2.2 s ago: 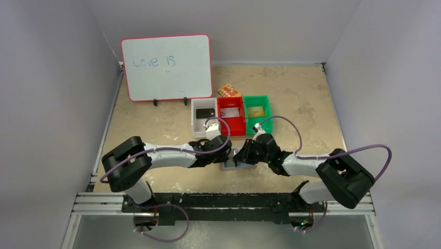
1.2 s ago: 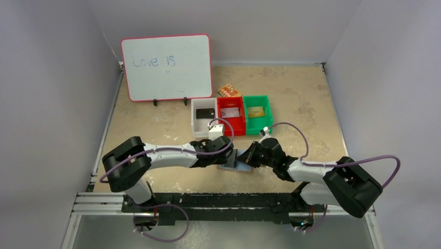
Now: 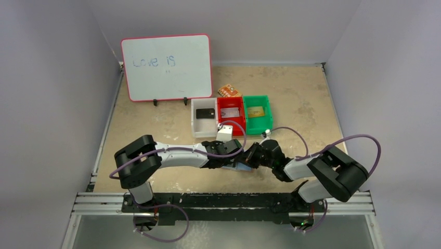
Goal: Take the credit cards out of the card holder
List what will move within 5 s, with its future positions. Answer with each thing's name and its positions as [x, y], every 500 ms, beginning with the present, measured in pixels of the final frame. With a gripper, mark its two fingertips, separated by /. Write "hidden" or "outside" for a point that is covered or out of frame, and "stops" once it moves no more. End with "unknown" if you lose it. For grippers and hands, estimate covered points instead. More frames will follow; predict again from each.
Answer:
first black credit card: hidden hidden [238, 160] [238, 160] [238, 160] [238, 160] [243, 154] [249, 146] [248, 135] [231, 121] hidden
robot's left gripper: [224, 157]/[224, 157] [223, 157]/[223, 157] [220, 157]/[223, 157] [228, 153]/[231, 154] [231, 158]/[233, 158] [232, 158]/[233, 158] [230, 158]/[231, 158] [225, 155]/[229, 155] [185, 126]/[199, 122] [146, 127]/[162, 119] [128, 131]/[143, 119]
robot's right gripper: [235, 158]/[235, 158] [240, 158]/[240, 158] [242, 158]/[242, 158] [243, 158]/[243, 158] [242, 158]/[243, 158] [240, 156]/[241, 157] [242, 156]/[242, 156] [251, 147]/[251, 147] [255, 134]/[255, 134] [238, 117]/[238, 117] [209, 112]/[209, 112]

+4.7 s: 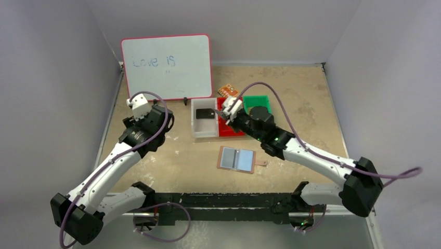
first black credit card: [220, 113] hidden hidden hidden hidden hidden hidden [205, 113] stops
robot's left gripper: [138, 130]/[154, 121] [124, 131]/[140, 119] [124, 132]/[140, 120] [112, 136]/[127, 120] [111, 137]/[125, 120] [111, 136]/[126, 120] [112, 136]/[126, 120] [114, 135]/[128, 119] [117, 134]/[132, 119] [127, 132]/[145, 120] [132, 131]/[150, 120]
robot's right gripper: [223, 114]/[223, 114] [204, 111]/[204, 111] [203, 110]/[203, 110] [202, 113]/[202, 113] [200, 112]/[201, 110] [203, 112]/[204, 107] [202, 114]/[203, 105] [203, 96]/[212, 87] [222, 122]/[239, 117] [217, 154]/[231, 153] [218, 156]/[233, 157]

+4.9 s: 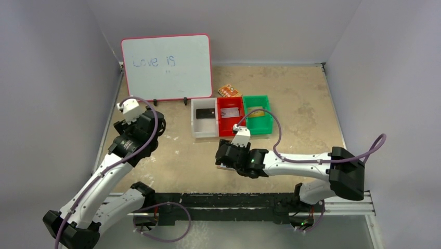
robot's left gripper: [132, 131]/[150, 120] [133, 130]/[151, 120] [133, 131]/[151, 120] [134, 130]/[151, 121] [136, 131]/[153, 121] [168, 130]/[183, 124] [212, 144]/[227, 144] [221, 149]/[235, 150] [225, 148]/[238, 149] [228, 149]/[240, 149] [230, 153]/[238, 153]
robot's right gripper: [217, 155]/[232, 157] [221, 161]/[234, 162] [222, 157]/[235, 158] [222, 158]/[231, 158] [229, 157]/[229, 157] [231, 156]/[231, 156] stops

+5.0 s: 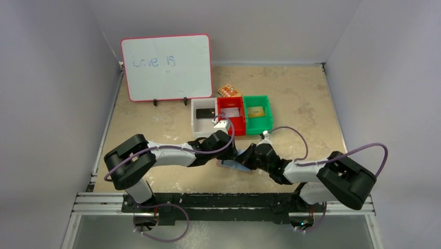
open card holder with blue sleeves: [238, 160] [243, 160] [245, 159] [247, 161] [250, 161] [251, 161] [251, 162] [249, 163] stops
robot's left gripper: [230, 153]/[238, 153] [231, 154]/[234, 154] [240, 155]/[243, 155] [249, 158]/[253, 158] [256, 159]/[265, 159] [259, 162]/[267, 163] [239, 150]/[249, 150] [216, 150]/[226, 148] [212, 148]/[222, 147] [218, 153]/[228, 151] [224, 159]/[233, 158]
robot's right gripper: [234, 158]/[235, 158] [238, 156]/[244, 160] [251, 151]/[257, 156] [261, 149]/[268, 155] [267, 145]/[275, 152] [269, 144]/[276, 152] [258, 145]/[267, 150] [245, 152]/[251, 154] [243, 155]/[248, 156] [242, 158]/[247, 159] [244, 161]/[250, 162]

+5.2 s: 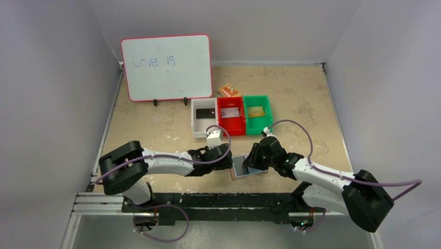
robot's left gripper: [223, 162]/[232, 160] [217, 160]/[225, 159] [221, 157]/[229, 155] [227, 163]/[232, 162] [228, 163]/[229, 163] [229, 163]/[229, 163] [227, 162]/[227, 162] [224, 161]/[224, 161] [230, 161]/[232, 161] [234, 163]/[235, 163] [233, 163]/[235, 163]
robot's right gripper: [243, 162]/[247, 163] [238, 164]/[241, 165] [236, 162]/[239, 163] [235, 162]/[238, 164] [236, 162]/[238, 163] [240, 165]/[240, 165] [241, 164]/[241, 164] [244, 166]/[244, 166] stops

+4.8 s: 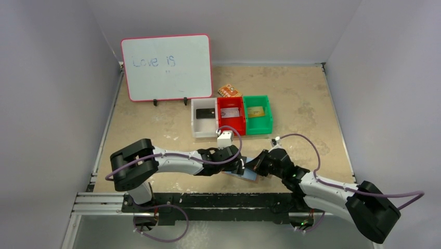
robot's left gripper: [233, 163]/[235, 163] [234, 164]/[234, 164] [234, 164]/[234, 164] [231, 164]/[232, 164] [231, 164]/[231, 164] [231, 164]/[231, 164] [224, 161]/[229, 161] [226, 163]/[229, 163] [227, 163]/[227, 163] [227, 156]/[232, 155] [229, 163]/[234, 162]

